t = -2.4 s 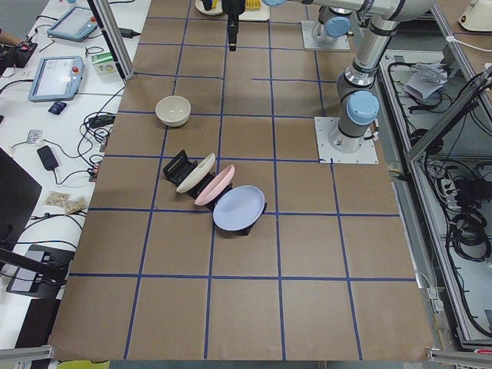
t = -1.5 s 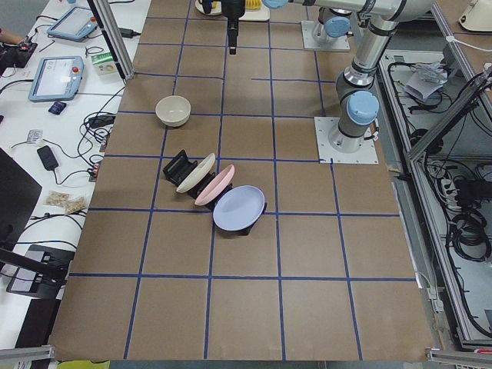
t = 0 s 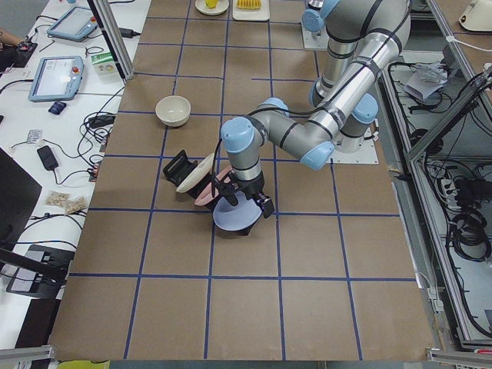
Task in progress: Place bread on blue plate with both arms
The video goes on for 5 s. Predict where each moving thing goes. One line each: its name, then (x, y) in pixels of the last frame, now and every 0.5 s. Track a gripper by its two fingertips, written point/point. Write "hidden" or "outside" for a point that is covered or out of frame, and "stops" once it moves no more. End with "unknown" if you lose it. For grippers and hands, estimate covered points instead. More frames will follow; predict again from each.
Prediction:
blue plate: (239, 208) (239, 208) (239, 208) (239, 208) (240, 208) (240, 208) (245, 203) (255, 188) (247, 141) (239, 94) (234, 83)
left gripper: (232, 206)/(238, 200) (230, 218)/(235, 212) (229, 223)/(234, 218) (228, 224)/(232, 220) (227, 225)/(231, 221) (227, 225)/(229, 223) (230, 218)/(233, 216) (237, 201)/(239, 199) (232, 153)/(234, 151) (227, 105)/(228, 102) (224, 91)/(224, 89)

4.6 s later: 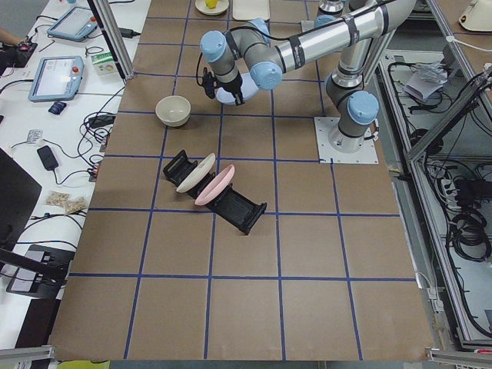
blue plate: (238, 88) (234, 82) (230, 75) stops
yellow ridged bread: hidden hidden hidden hidden hidden hidden (233, 52) (232, 64) (232, 69) (232, 72) (231, 74)
left gripper: (227, 98)/(228, 96) (223, 90)/(224, 88) (219, 82)/(220, 79) (219, 75)/(219, 72) (223, 69)/(223, 64) (227, 63)/(227, 57) (229, 61)/(229, 54) stops
right gripper: outside outside outside outside outside outside (231, 55)/(231, 50) (231, 67)/(231, 62) (231, 64)/(231, 58) (231, 57)/(231, 51) outside

